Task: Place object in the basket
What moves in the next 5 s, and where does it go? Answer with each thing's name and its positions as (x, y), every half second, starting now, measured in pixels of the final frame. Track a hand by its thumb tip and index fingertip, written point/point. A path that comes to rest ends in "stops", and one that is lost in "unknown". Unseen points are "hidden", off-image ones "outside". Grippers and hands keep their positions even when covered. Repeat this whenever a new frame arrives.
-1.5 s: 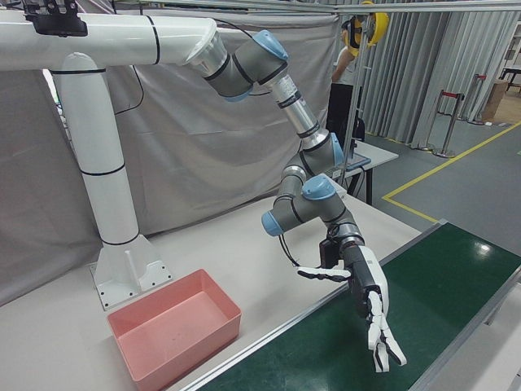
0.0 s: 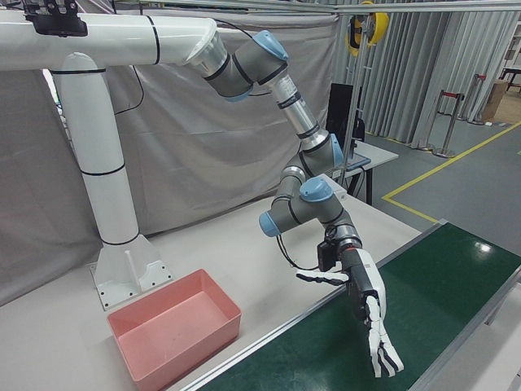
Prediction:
yellow-capped drink bottle: hidden (207, 389) (211, 389) (216, 389) (221, 389) (226, 389) (230, 389) (235, 389) (239, 389) (244, 388) (248, 386)
five-fingered robot hand: (297, 274)/(379, 376) (301, 271)/(382, 373) (302, 276)/(384, 375) (290, 293)/(372, 380) (277, 311)/(360, 386) (265, 328)/(346, 389) (250, 331)/(329, 389) (236, 334)/(312, 389) (225, 339)/(297, 389) (220, 350)/(289, 389) (217, 361)/(277, 389)

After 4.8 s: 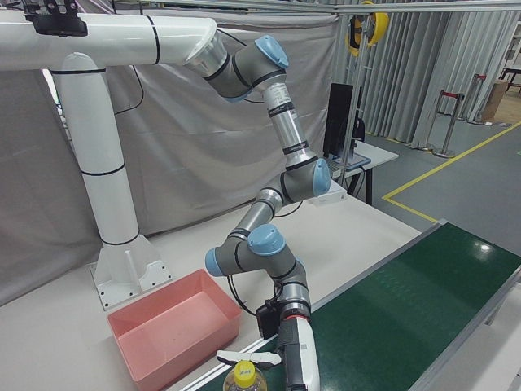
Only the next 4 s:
yellow-capped drink bottle: (246, 387) (250, 385) (254, 383) (256, 381) (230, 354) (200, 323) (171, 293) (169, 277) (173, 264)
five-fingered robot hand: (217, 355)/(285, 389) (217, 367)/(269, 389) (216, 380)/(253, 389) (229, 386)/(243, 389) (206, 354)/(214, 363) (179, 318)/(182, 333) (153, 283)/(151, 303) (154, 254)/(145, 292) (160, 227)/(144, 285)

